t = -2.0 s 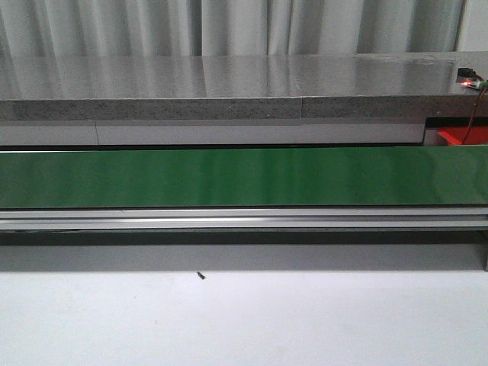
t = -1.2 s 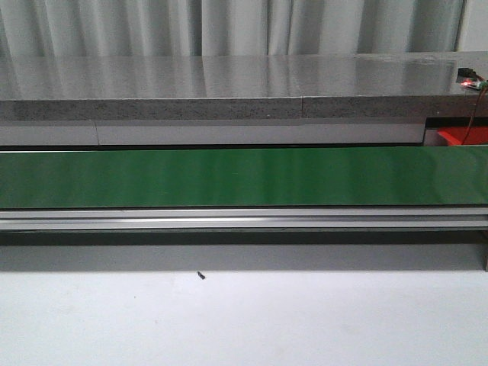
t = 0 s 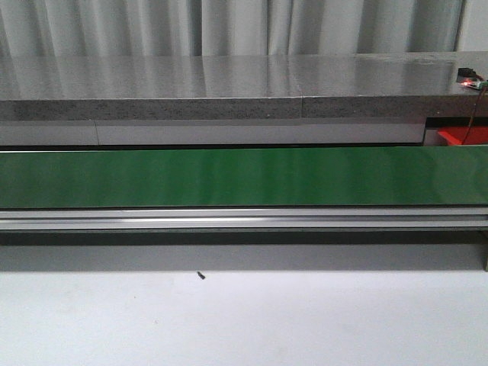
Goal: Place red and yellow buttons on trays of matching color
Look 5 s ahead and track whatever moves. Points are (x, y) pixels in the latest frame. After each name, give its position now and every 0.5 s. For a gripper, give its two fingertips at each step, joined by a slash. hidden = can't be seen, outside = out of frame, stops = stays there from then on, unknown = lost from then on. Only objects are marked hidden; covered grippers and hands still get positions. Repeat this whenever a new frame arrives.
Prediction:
yellow push button: hidden hidden hidden hidden hidden hidden hidden (8, 152) (29, 151) (55, 151) (80, 150)

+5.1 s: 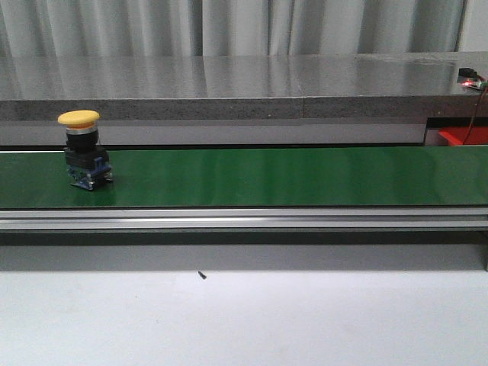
yellow push button: (85, 150) (104, 150) (128, 149) (152, 149) (174, 149) (198, 149) (222, 149) (245, 148) (268, 148) (291, 148) (316, 147)
red push button: hidden hidden hidden hidden hidden hidden (2, 154) (8, 149) (25, 147) (44, 147) (67, 146)
robot's right gripper: outside outside outside outside outside outside outside outside outside (400, 103)/(447, 109) (324, 108)/(366, 110)

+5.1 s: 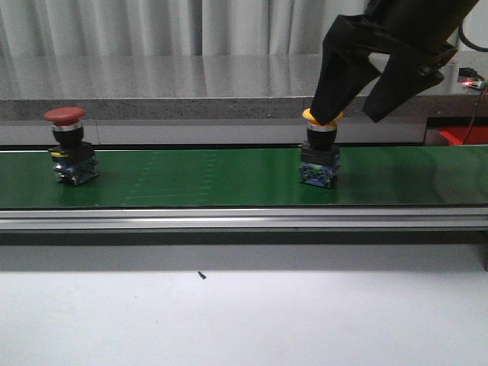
yellow push button: (321, 147) (347, 147) (457, 90) hidden hidden hidden hidden hidden hidden hidden hidden
red push button: (72, 146) (96, 146) (116, 146) (139, 146) (163, 145) (185, 145) (211, 145) (236, 145) (258, 144) (284, 144) (314, 143)
robot's right gripper: (319, 112)/(360, 114) (324, 138)/(346, 138) (428, 80)/(453, 80) outside outside outside outside (446, 101)/(483, 91) (324, 124)/(356, 112) (267, 118)/(299, 108) (280, 134)/(297, 129)

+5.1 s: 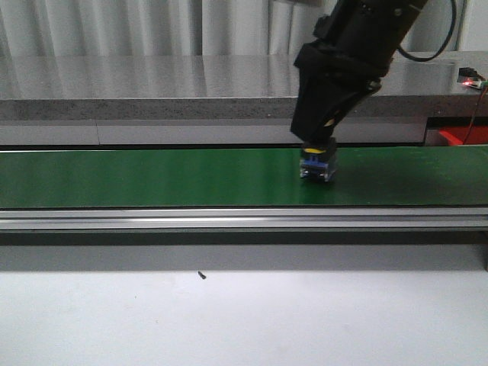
red push button: (320, 143) (485, 76) hidden hidden hidden hidden hidden hidden hidden hidden hidden
robot's right gripper: (292, 130)/(309, 127) (467, 52)/(486, 54) outside outside outside outside outside outside outside stops

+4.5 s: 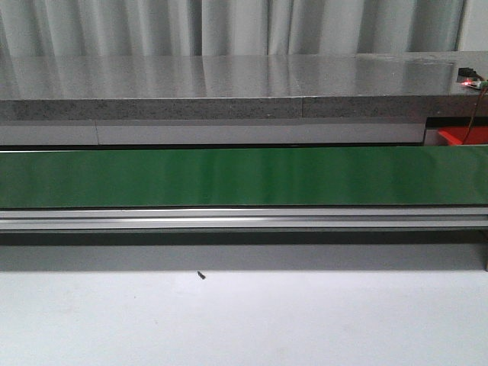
red push button: hidden hidden hidden hidden hidden hidden hidden hidden hidden (5, 150) (24, 149)

